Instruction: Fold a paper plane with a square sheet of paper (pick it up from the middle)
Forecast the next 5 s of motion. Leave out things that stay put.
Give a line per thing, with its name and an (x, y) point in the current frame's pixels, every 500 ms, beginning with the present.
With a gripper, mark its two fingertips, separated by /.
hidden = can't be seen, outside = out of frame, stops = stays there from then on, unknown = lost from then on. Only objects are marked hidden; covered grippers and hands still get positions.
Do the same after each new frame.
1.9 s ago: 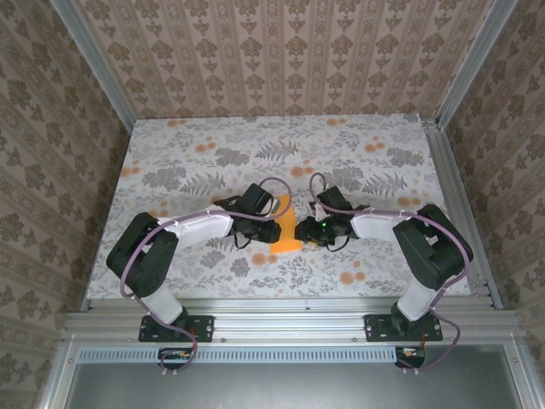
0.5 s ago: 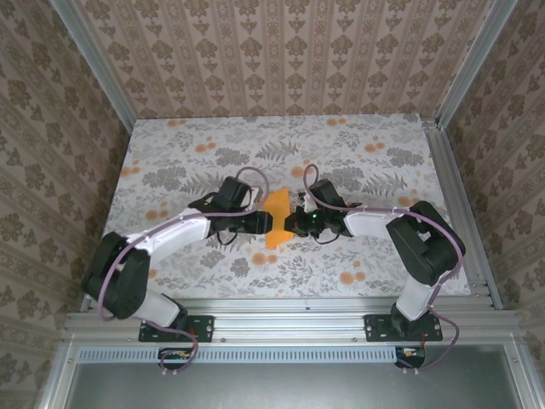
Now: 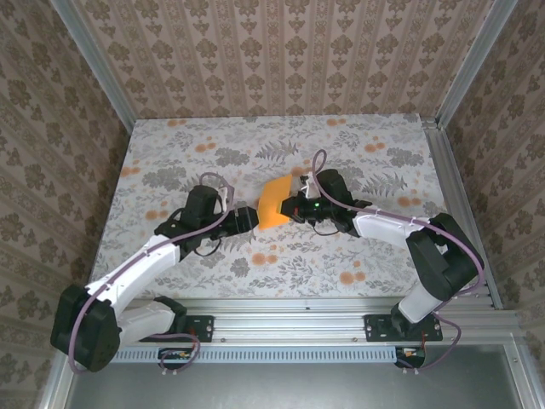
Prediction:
folded orange paper: (274, 202) (274, 204) (279, 230) (280, 231) (282, 227) (284, 224) (284, 225) (284, 229) stops
robot's left gripper: (240, 222)/(257, 218) (243, 223)/(258, 217) (250, 229)/(262, 223) (262, 239)/(269, 236) (264, 238)/(270, 237) (264, 239)/(271, 238) (264, 238)/(271, 238) (269, 233)/(275, 233) (273, 239)/(278, 239) stops
robot's right gripper: (277, 211)/(277, 212) (276, 213)/(277, 214) (281, 240)/(284, 242) (278, 241)/(283, 243) (280, 236)/(289, 241) (283, 227)/(293, 233) (287, 230)/(290, 232) (288, 241)/(290, 242) (286, 240)/(291, 244) (285, 221)/(291, 224) (288, 225)/(289, 225)

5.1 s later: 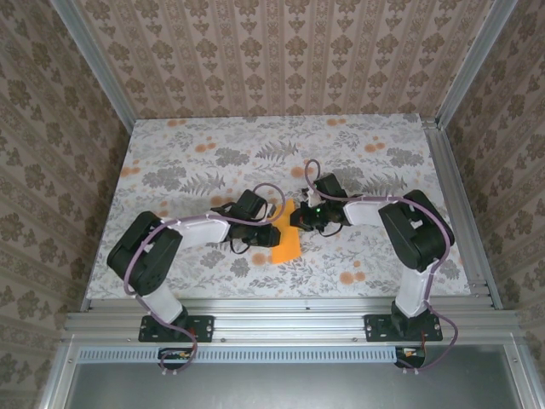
folded orange paper: (284, 232) (286, 218) (287, 205) (288, 191) stops
robot's left gripper: (270, 240)/(277, 240) (255, 215)/(271, 214) (257, 217)/(271, 213) (259, 218)/(272, 211) (264, 218)/(276, 211) (265, 215)/(276, 209) (266, 214)/(275, 209) (260, 219)/(272, 214) (262, 222)/(275, 216) stops
robot's right gripper: (288, 224)/(289, 225) (290, 205)/(290, 206) (294, 190)/(294, 191) (293, 185)/(293, 185) (293, 183)/(294, 184) (294, 185)/(294, 186) (295, 189)/(295, 190) (295, 189)/(296, 189) (294, 185)/(295, 186) stops

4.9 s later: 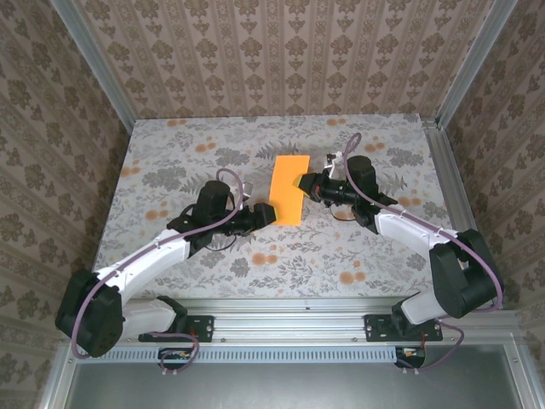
folded orange paper: (289, 190) (289, 190) (288, 190) (286, 191) (285, 191) (284, 192) (282, 195) (280, 198) (279, 211) (275, 226) (276, 229)
robot's left gripper: (266, 222)/(278, 216) (268, 221)/(278, 215) (269, 219)/(278, 214) (267, 215)/(276, 210) (269, 212)/(277, 207) (272, 206)/(279, 201) (273, 201)/(278, 197) (271, 212)/(272, 211) (269, 223)/(269, 223) (267, 237)/(267, 237) (270, 242)/(270, 241)
robot's right gripper: (294, 183)/(294, 184) (294, 183)/(294, 184) (294, 183)/(294, 184) (294, 183)/(294, 184) (293, 185)/(294, 185) (291, 187)/(291, 187) (288, 190)/(289, 190) (289, 191)/(289, 192) (284, 202)/(285, 203) (289, 219)/(298, 225) (287, 224)/(292, 227)

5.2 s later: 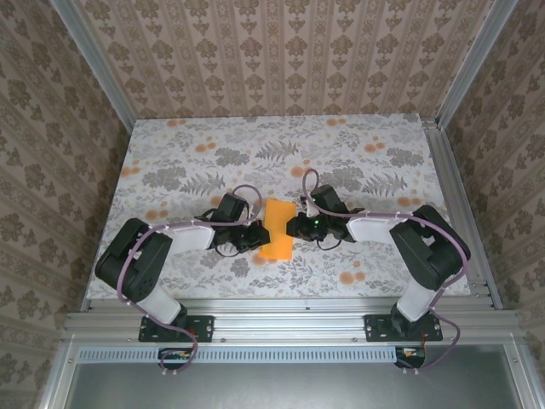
robot's left gripper: (269, 241)/(270, 241) (267, 243)/(272, 241) (266, 244)/(272, 242) (264, 250)/(268, 248) (264, 251)/(265, 250) (271, 244)/(272, 244) (276, 242)/(277, 242) (278, 240)/(278, 240) (284, 236)/(284, 236) (287, 235)/(287, 235) (288, 236)/(289, 236)

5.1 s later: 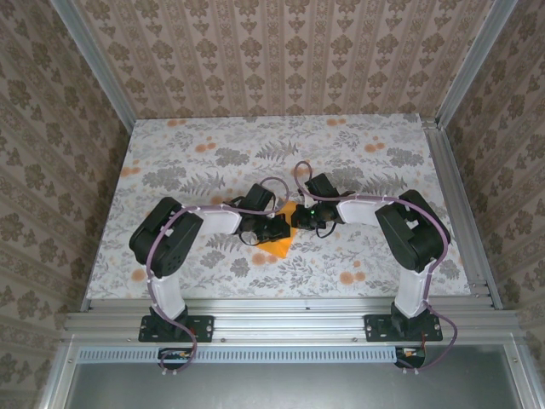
robot's left gripper: (289, 236)/(289, 236) (289, 237)/(290, 236) (289, 236)/(298, 233) (292, 234)/(299, 232) (293, 235)/(293, 235) (293, 235)/(293, 235) (292, 236)/(293, 236) (291, 235)/(291, 235) (291, 245)/(291, 245) (289, 251)/(289, 251) (289, 254)/(289, 254)

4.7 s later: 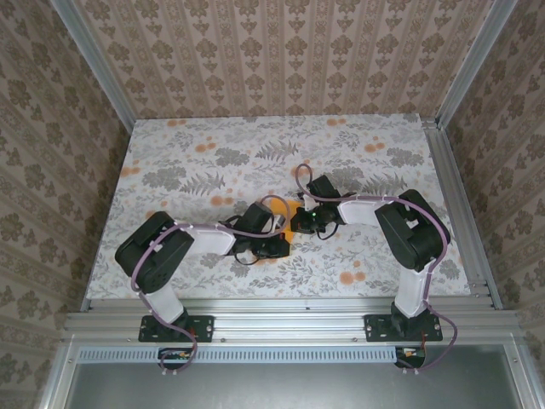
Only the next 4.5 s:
robot's left gripper: (289, 253)/(289, 253) (288, 257)/(288, 257) (294, 245)/(294, 245) (284, 239)/(284, 239) (282, 236)/(282, 236) (281, 233)/(281, 233) (281, 233)/(281, 233) (281, 232)/(281, 232) (278, 229)/(278, 229) (279, 224)/(279, 224)
robot's right gripper: (291, 230)/(292, 230) (292, 230)/(292, 230) (291, 230)/(292, 230) (291, 230)/(292, 230) (291, 230)/(292, 230) (291, 230)/(294, 230) (283, 245)/(285, 246) (278, 253)/(279, 253) stops

